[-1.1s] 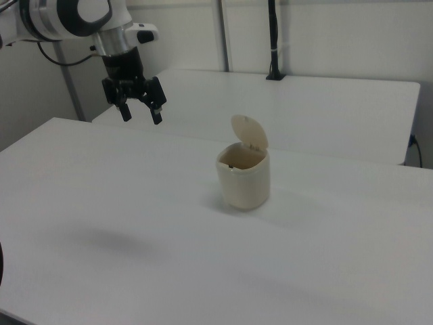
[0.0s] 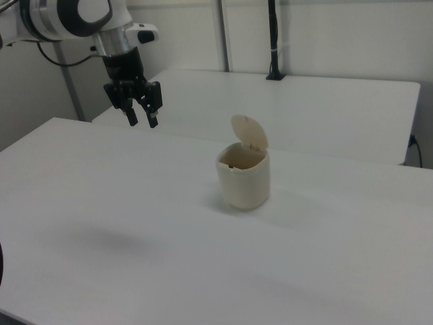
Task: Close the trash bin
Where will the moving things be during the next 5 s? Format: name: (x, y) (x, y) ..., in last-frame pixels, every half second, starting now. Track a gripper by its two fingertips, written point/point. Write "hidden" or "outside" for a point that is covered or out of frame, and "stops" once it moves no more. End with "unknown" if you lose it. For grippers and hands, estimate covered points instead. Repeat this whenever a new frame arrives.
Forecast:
cream trash bin lid: (250, 133) (250, 133) (250, 133) (250, 133) (250, 133) (249, 134) (248, 135) (247, 138) (243, 151) (242, 156) (242, 156)
gripper: (155, 126)/(136, 125) (146, 127)/(146, 127) (158, 122)/(158, 122) (202, 104)/(202, 104) (242, 91)/(242, 91) (259, 104)/(259, 104) (256, 113)/(255, 113) (250, 130)/(250, 130) (241, 151)/(241, 151) (235, 160)/(235, 160) (235, 161)/(235, 161)

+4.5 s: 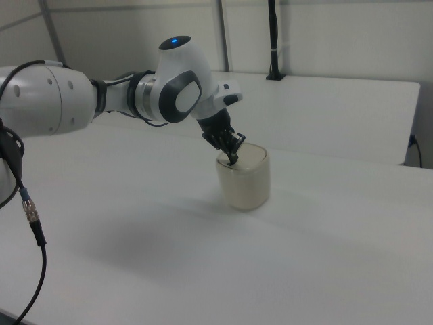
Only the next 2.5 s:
gripper: (235, 160)/(235, 160) (235, 161)/(235, 161) (220, 149)/(219, 149) (168, 130)/(168, 130) (146, 124)/(140, 124) (157, 124)/(129, 120)

